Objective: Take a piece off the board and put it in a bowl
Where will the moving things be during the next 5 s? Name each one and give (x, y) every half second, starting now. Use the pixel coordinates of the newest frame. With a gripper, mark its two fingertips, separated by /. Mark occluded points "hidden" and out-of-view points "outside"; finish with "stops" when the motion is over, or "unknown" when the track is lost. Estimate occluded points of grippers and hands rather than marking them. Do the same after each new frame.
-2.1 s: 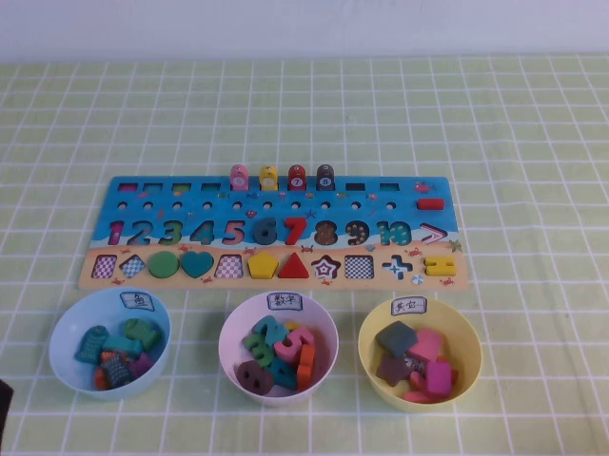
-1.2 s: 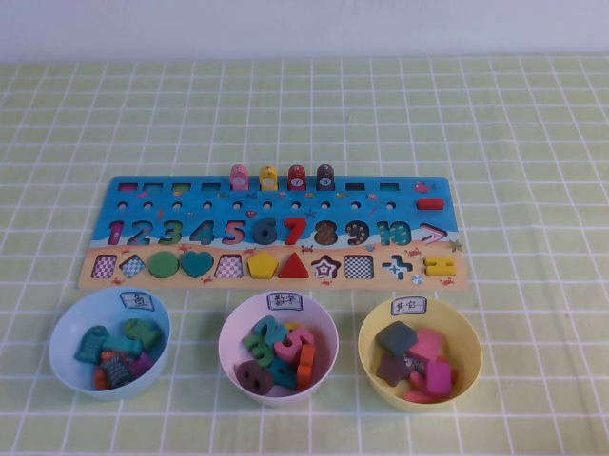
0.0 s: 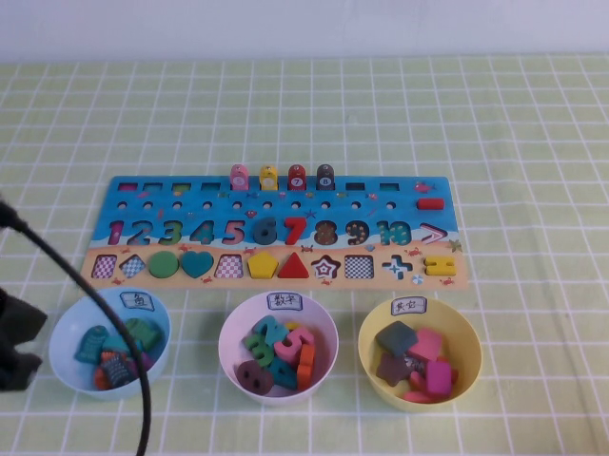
robot's left gripper: (20, 318)/(20, 318) (85, 183)/(85, 183) (137, 240)/(165, 254) (116, 246)/(147, 253) (146, 254)/(174, 260) (144, 255)/(172, 261) (144, 253)/(172, 259) (144, 261)/(172, 268) (148, 261)/(170, 266) (152, 261)/(166, 264) (143, 260)/(174, 268)

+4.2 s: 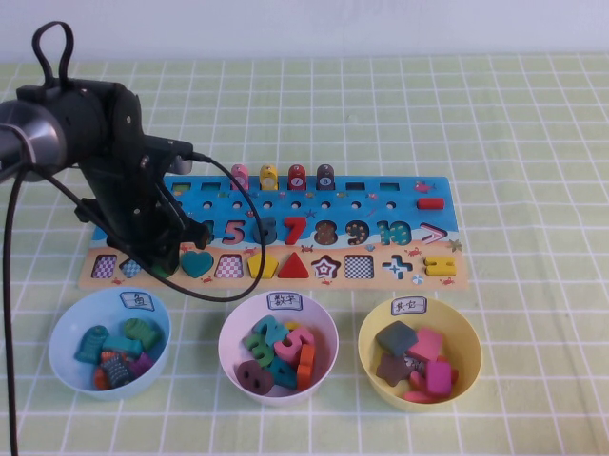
robot's left gripper: (151, 261)/(167, 265) (152, 261)/(166, 264) (135, 260)/(178, 271) (135, 259)/(179, 271) (142, 256)/(174, 274) (137, 240)/(164, 261) (147, 246)/(172, 268) (148, 254)/(172, 276) (154, 260)/(168, 273) (147, 230)/(164, 243) (170, 185)/(189, 198)

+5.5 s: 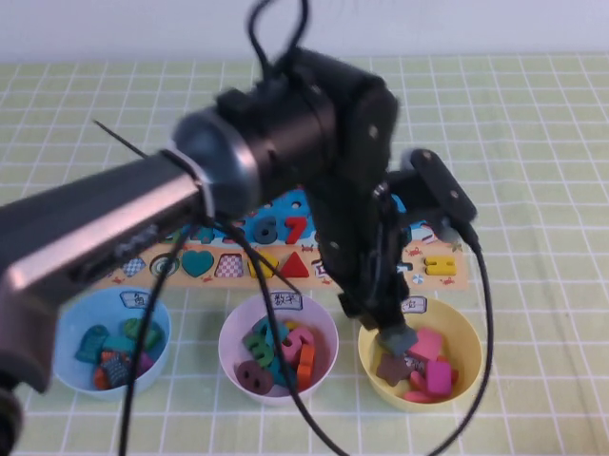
robot's left gripper: (361, 293)/(373, 318) (382, 317)/(400, 351) (346, 189)/(348, 191) (207, 225)/(208, 225) (60, 346)/(60, 346) (75, 350)/(75, 350) (25, 349)/(25, 349) outside outside outside outside

